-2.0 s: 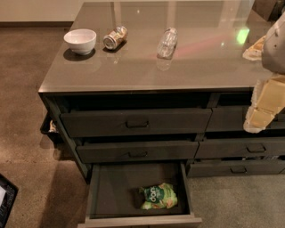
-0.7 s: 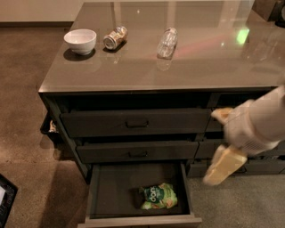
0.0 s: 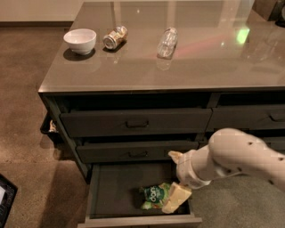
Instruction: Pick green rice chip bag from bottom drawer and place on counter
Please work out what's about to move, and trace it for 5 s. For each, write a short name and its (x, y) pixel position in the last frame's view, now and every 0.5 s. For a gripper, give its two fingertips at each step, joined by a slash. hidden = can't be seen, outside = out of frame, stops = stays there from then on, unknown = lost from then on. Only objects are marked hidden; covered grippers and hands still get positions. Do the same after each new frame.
robot gripper: (169, 153)/(165, 211) (169, 153)/(163, 209) (169, 153)/(164, 206) (169, 154)/(167, 202) (169, 155)/(169, 198) (164, 160)/(165, 200) (159, 164)/(160, 202) (158, 167)/(157, 203) (157, 171)/(155, 205) (157, 175)/(153, 206) (158, 179)/(153, 205)

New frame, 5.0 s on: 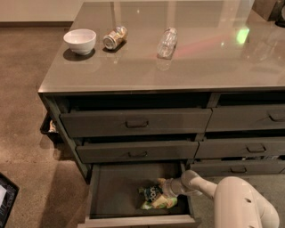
green rice chip bag: (158, 196) (157, 193) (154, 187) (158, 186) (167, 187) (181, 182) (191, 166) (195, 136) (196, 106) (190, 78) (173, 63)
robot gripper: (158, 179)/(153, 205) (156, 180)/(152, 195) (155, 178)/(151, 189) (159, 177)/(156, 187) (167, 178)/(164, 188) (179, 173)/(178, 183) (189, 158)/(187, 168) (193, 126)/(192, 139) (192, 95)/(191, 108) (186, 66)/(184, 80) (169, 52)/(166, 64)

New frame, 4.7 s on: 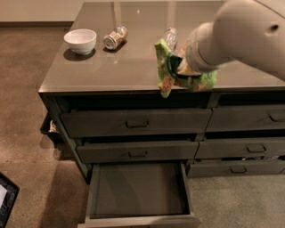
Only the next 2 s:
green rice chip bag: (184, 69) (167, 59) (160, 57) stops
robot gripper: (180, 58)/(178, 72) (163, 49)/(160, 61) (156, 48)/(153, 58) (154, 48)/(151, 60) (155, 42)/(151, 64)

